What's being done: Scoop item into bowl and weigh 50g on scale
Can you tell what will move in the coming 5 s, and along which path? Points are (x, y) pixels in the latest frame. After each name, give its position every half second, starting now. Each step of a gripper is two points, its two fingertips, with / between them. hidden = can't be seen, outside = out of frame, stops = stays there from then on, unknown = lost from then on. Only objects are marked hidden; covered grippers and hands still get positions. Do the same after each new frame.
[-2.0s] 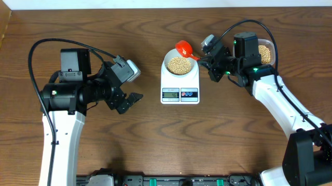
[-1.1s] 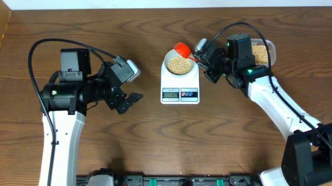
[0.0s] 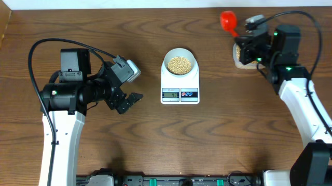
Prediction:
red measuring scoop: (232, 28) (256, 35) (259, 41) (270, 53) (271, 55) hidden hidden hidden hidden (253, 57) (254, 58)
robot's right gripper: (239, 39)/(239, 39) (258, 44)/(258, 44) (262, 48)/(262, 48) (272, 61)/(272, 61) (271, 65)/(271, 65) (268, 61)/(268, 61) (260, 62)/(260, 62) (265, 63)/(265, 63) (259, 65)/(259, 65) (251, 66)/(251, 66) (255, 66)/(255, 66)

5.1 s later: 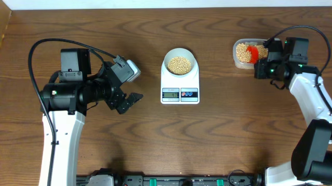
red measuring scoop: (255, 58) (258, 57) (259, 56) (264, 55) (268, 53) (268, 51) (244, 47) (213, 49) (194, 54) (191, 56) (191, 55)
robot's right gripper: (256, 65)/(256, 65) (260, 64)/(260, 64) (261, 64)/(261, 64) (264, 64)/(264, 64) (270, 60)/(270, 60) (271, 59)/(271, 59) (248, 53)/(248, 53) (217, 56)/(217, 56) (198, 63)/(198, 63) stops

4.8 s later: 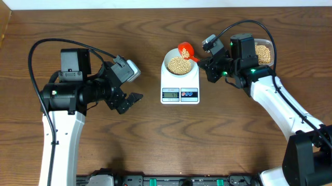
red measuring scoop: (191, 55) (189, 56) (188, 56) (187, 56) (187, 56) (187, 56) (187, 56) (188, 56) (187, 56) (186, 57) (198, 53)

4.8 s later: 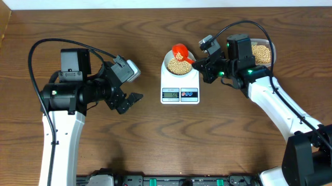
red measuring scoop: (186, 57) (216, 46) (251, 47) (263, 51) (267, 54) (264, 53) hidden (246, 52) (253, 71) (266, 84) (258, 97)
robot's right gripper: (194, 64)/(194, 64) (216, 54)/(216, 54) (254, 56)/(254, 56) (269, 61)/(269, 61) (268, 61)/(268, 61) (266, 60)/(266, 60) (268, 55)/(268, 55) (250, 52)/(250, 52) (255, 79)/(255, 79) (271, 92)/(271, 92) (257, 104)/(257, 104)

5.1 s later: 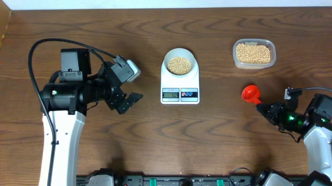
robot's right gripper: (257, 106)/(257, 106) (262, 106)/(263, 107) (255, 105)/(255, 105) (254, 105)/(258, 112) (253, 102)/(267, 116) (261, 95)/(280, 105) (264, 82)/(285, 82) (263, 83)/(282, 85) (258, 90)/(276, 93) (238, 93)/(261, 90) (237, 101)/(264, 93)

